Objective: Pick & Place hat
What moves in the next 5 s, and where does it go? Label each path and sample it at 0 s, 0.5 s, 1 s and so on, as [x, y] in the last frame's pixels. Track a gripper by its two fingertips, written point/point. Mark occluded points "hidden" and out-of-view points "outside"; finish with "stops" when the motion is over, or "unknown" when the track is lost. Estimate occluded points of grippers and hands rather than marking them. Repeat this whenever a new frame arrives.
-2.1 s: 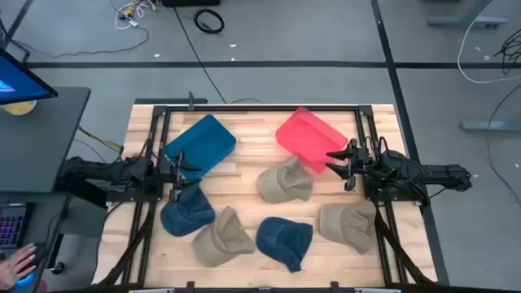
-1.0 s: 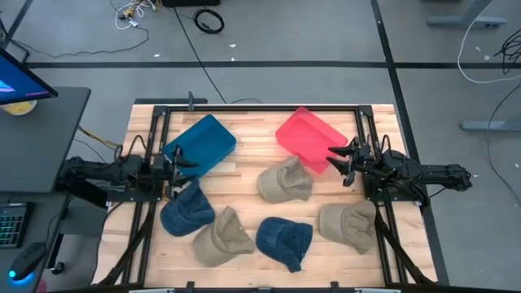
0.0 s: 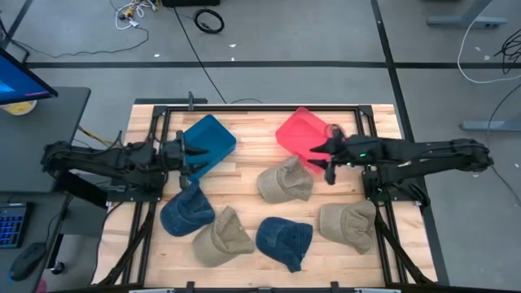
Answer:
beige cap: [285, 181] [285, 181] [284, 182] [282, 184] [282, 187] [283, 186] [286, 153] [310, 131] [308, 133] stops
robot's right gripper: [306, 162]/[309, 152] [289, 175]/[292, 167] [281, 184]/[285, 177] [277, 190]/[280, 182] [279, 194]/[280, 190] [282, 190]/[282, 190] [294, 160]/[294, 160] [324, 138]/[324, 138] [317, 136]/[317, 136] [317, 138]/[317, 138] [315, 140]/[312, 137]

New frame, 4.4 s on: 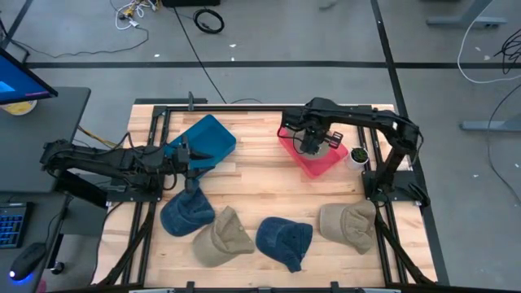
robot's right gripper: [317, 138]/[317, 138] [315, 140]/[313, 137] [318, 137]/[314, 132] [309, 137]/[310, 131] [307, 137]/[308, 132] [305, 139]/[307, 134] [300, 139]/[302, 133] [304, 136]/[304, 136] [313, 143]/[313, 143] [307, 142]/[307, 141] [309, 136]/[308, 132]

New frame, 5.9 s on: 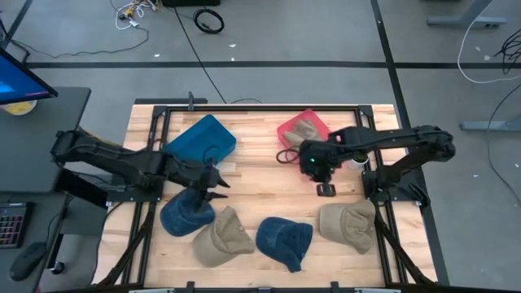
beige cap: [348, 225] [348, 225] [348, 225] [348, 225] [348, 225] [344, 223] [336, 207] [324, 183] [324, 143] [315, 141] [314, 142]
robot's left gripper: [230, 189]/[228, 199] [233, 191]/[231, 201] [234, 184]/[233, 194] [234, 179]/[234, 189] stops
robot's right gripper: [312, 181]/[311, 178] [320, 198]/[321, 195] [353, 200]/[359, 197] [351, 218]/[361, 216] [350, 217]/[356, 216] [347, 213]/[348, 213] [342, 201]/[342, 201] [328, 173]/[328, 173] [331, 133]/[331, 133] [316, 138]/[316, 138] [313, 147]/[312, 145]

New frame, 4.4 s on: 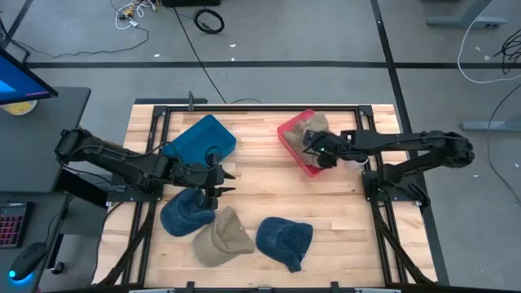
beige cap: [222, 239] [222, 239] [222, 239] [222, 239] [222, 239] [222, 239] [222, 239] [222, 239] [222, 239] [235, 233] [246, 209]
blue cap: [285, 241] [285, 241] [285, 241] [285, 241] [285, 241] [285, 241] [285, 241] [285, 241] [285, 241] [294, 238] [300, 235]
robot's left gripper: [235, 179]/[235, 188] [236, 179]/[235, 188] [236, 179]/[236, 188] [236, 179]/[236, 188] [236, 179]/[236, 188] [236, 179]/[236, 188] [232, 194]/[230, 203] [221, 230]/[217, 238] [222, 237]/[218, 246] [226, 239]/[226, 240] [257, 200]/[257, 201]
robot's right gripper: [317, 137]/[317, 137] [314, 146]/[313, 145] [316, 144]/[315, 137] [302, 146]/[304, 139] [308, 148]/[308, 148] [311, 145]/[311, 144] [294, 160]/[295, 156] [275, 166]/[275, 156] [275, 166]/[275, 156] [275, 172]/[274, 162] [273, 191]/[269, 180]

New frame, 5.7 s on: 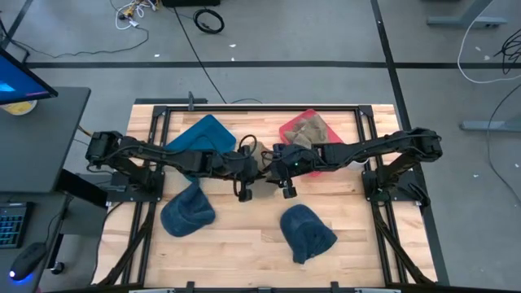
beige cap: [261, 171] [269, 168] [297, 157] [311, 145] [311, 140] [308, 137] [308, 137] [310, 135] [313, 135] stops
robot's left gripper: [265, 177]/[265, 178] [264, 173]/[265, 178] [264, 169]/[264, 179] [263, 166]/[264, 175] [263, 159]/[264, 168] [262, 158]/[263, 167] [262, 158]/[263, 167] [262, 159]/[263, 167] [252, 161]/[252, 170] [204, 181]/[206, 189] [202, 190]/[203, 200]
robot's right gripper: [266, 180]/[264, 170] [272, 176]/[272, 176] [307, 166]/[307, 166] [331, 150]/[331, 150] [322, 151]/[321, 151] [315, 145]/[313, 139] [310, 141]/[309, 132] [308, 143]/[308, 143] [311, 139]/[311, 138] [306, 140]/[306, 138] [313, 138]/[314, 135]

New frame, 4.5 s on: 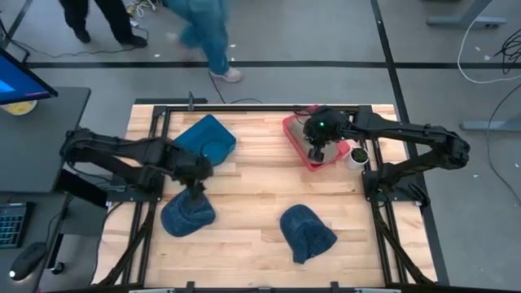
blue cap: [187, 212] [187, 212] [187, 212] [187, 212] [187, 212] [187, 212] [189, 211] [194, 209] [202, 174] [202, 145] [201, 142]
robot's left gripper: [204, 181]/[206, 189] [202, 190]/[203, 200] [202, 190]/[204, 199] [197, 201]/[198, 210] [196, 215]/[196, 225] [198, 208]/[197, 217] [196, 213]/[196, 221] [200, 216]/[200, 216] [218, 174]/[218, 174] [216, 142]/[216, 142] [210, 144]/[210, 145]
robot's right gripper: [306, 140]/[306, 138] [313, 138]/[314, 135] [320, 141]/[321, 140] [306, 134]/[311, 128] [287, 146]/[290, 140] stops

